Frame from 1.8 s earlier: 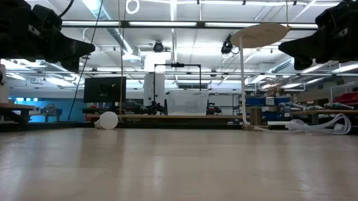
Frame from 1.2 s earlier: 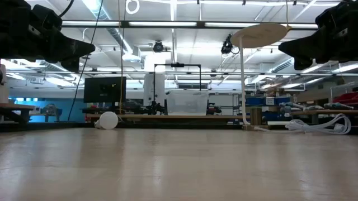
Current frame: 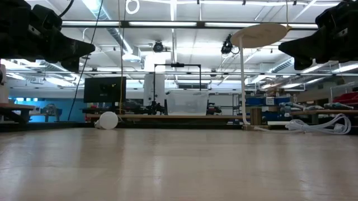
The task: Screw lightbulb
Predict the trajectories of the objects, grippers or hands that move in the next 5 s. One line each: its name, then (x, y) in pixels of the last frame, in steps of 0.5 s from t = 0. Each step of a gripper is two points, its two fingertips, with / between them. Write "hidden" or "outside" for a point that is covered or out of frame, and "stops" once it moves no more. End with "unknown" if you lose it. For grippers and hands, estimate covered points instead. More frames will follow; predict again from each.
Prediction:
white light bulb: (107, 121) (107, 121) (107, 121) (107, 121) (107, 121) (107, 121) (107, 121) (107, 121) (112, 121) (119, 121) (124, 121)
robot's left gripper: (93, 48)/(93, 48) (93, 48)/(93, 48) (94, 33)/(94, 33) (108, 41)/(106, 38) (125, 45)/(126, 43) (132, 78)/(134, 80) (110, 89)/(113, 91) (100, 108)/(101, 108) (106, 116)/(107, 116) (124, 115)/(124, 115) (113, 105)/(113, 105)

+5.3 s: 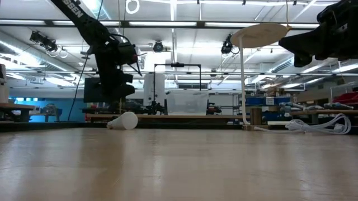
white light bulb: (124, 121) (124, 121) (124, 121) (126, 121) (132, 121) (140, 119) (149, 115) (157, 112) (157, 121) stops
robot's left gripper: (116, 109)/(116, 109) (116, 111)/(116, 111) (112, 113)/(113, 114) (118, 119)/(118, 121) (121, 121)/(121, 122) (134, 120)/(134, 121) (145, 112)/(145, 112) (146, 114)/(146, 114) (146, 114)/(147, 114) (156, 99)/(157, 97) (172, 82)/(173, 76)
robot's right gripper: (280, 41)/(278, 43) (280, 38)/(279, 40) (280, 38)/(279, 40) (280, 38)/(279, 39) (280, 37)/(279, 39) (273, 46)/(273, 48) (264, 71)/(269, 75) (258, 74)/(265, 79) (257, 76)/(264, 82) (248, 78)/(259, 78) (248, 109)/(259, 108)

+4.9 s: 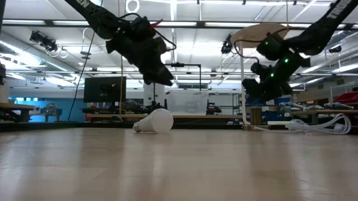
metal lamp base with white cord: (256, 120) (252, 120) (232, 99) (221, 104) (214, 112) (208, 117) (204, 120) (207, 120) (214, 120) (220, 120) (224, 120)
robot's left gripper: (171, 84)/(172, 78) (172, 83)/(172, 78) (175, 76)/(176, 70) (181, 76)/(181, 69) (185, 76)/(185, 69) (180, 80)/(181, 72) (179, 101)/(183, 93) (194, 115)/(202, 110) (208, 118)/(217, 114) (213, 113)/(221, 109) (214, 113)/(222, 108)
robot's right gripper: (248, 105)/(259, 104) (246, 121)/(254, 121) (222, 97)/(228, 100) (212, 94)/(215, 97) (205, 115)/(205, 116) (192, 100)/(191, 103) (211, 59)/(209, 65) (213, 87)/(212, 90) (203, 96)/(202, 99) (225, 96)/(222, 99) (238, 108)/(236, 110)

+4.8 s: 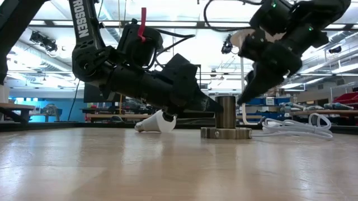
white light bulb: (158, 122) (157, 122) (157, 122) (157, 122) (157, 122) (157, 122) (157, 122) (157, 122) (157, 122) (156, 122) (150, 118)
metal lamp base with white cord: (226, 120) (220, 120) (214, 120) (209, 120) (198, 120) (196, 120) (174, 112) (147, 101) (125, 107) (122, 107) (123, 105)
robot's left gripper: (214, 113)/(222, 108) (215, 114)/(223, 109) (214, 118)/(220, 114) (211, 126)/(216, 124) (199, 119)/(202, 113) (196, 125)/(200, 120) (195, 120)/(198, 117) (157, 100)/(154, 94) (126, 111)/(121, 105) (127, 109)/(122, 104) (129, 107)/(124, 101)
robot's right gripper: (242, 102)/(239, 105) (227, 120)/(226, 120) (224, 116)/(224, 116) (223, 116)/(223, 116) (224, 117)/(223, 117) (218, 110)/(218, 110) (218, 110)/(218, 110) (199, 84)/(199, 84) (169, 96)/(172, 99) (160, 119)/(167, 121) (152, 129)/(158, 129)

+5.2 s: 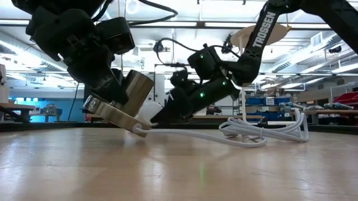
white light bulb: (147, 115) (149, 118) (147, 121) (145, 121) (150, 121) (153, 122) (152, 122) (150, 121) (147, 121) stops
robot's right gripper: (151, 120)/(156, 121) (156, 122)/(162, 124) (149, 111)/(157, 116) (143, 103)/(152, 107) (142, 100)/(154, 105) (150, 106)/(161, 108) (154, 110)/(162, 110) (153, 108)/(160, 112) (148, 108)/(156, 110) (147, 107)/(159, 109) (143, 103)/(154, 107)

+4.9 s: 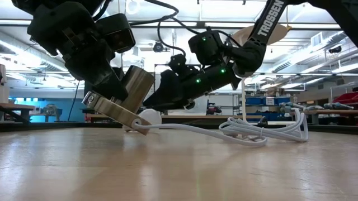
white light bulb: (145, 121) (141, 121) (141, 121) (143, 121) (135, 121) (129, 122) (128, 122) (128, 122) (130, 122) (132, 121) (134, 121)
metal lamp base with white cord: (123, 100) (123, 100) (123, 100) (123, 100) (123, 99) (123, 99) (121, 99) (120, 97) (122, 94) (113, 99) (105, 104)
robot's left gripper: (130, 104)/(123, 97) (129, 104)/(123, 97) (129, 104)/(122, 97) (129, 104)/(122, 97) (130, 103)/(123, 96) (130, 103)/(123, 95) (129, 103)/(121, 95) (128, 103)/(119, 94) (130, 99)/(121, 90) (109, 111)/(97, 103) (107, 112)/(96, 104)
robot's right gripper: (144, 104)/(155, 107) (141, 112)/(154, 113) (139, 108)/(151, 108) (141, 107)/(152, 106) (136, 127)/(148, 124) (130, 113)/(140, 114) (129, 114)/(139, 115) (127, 106)/(137, 108) (114, 90)/(127, 93) (124, 106)/(135, 105) (136, 114)/(146, 111)

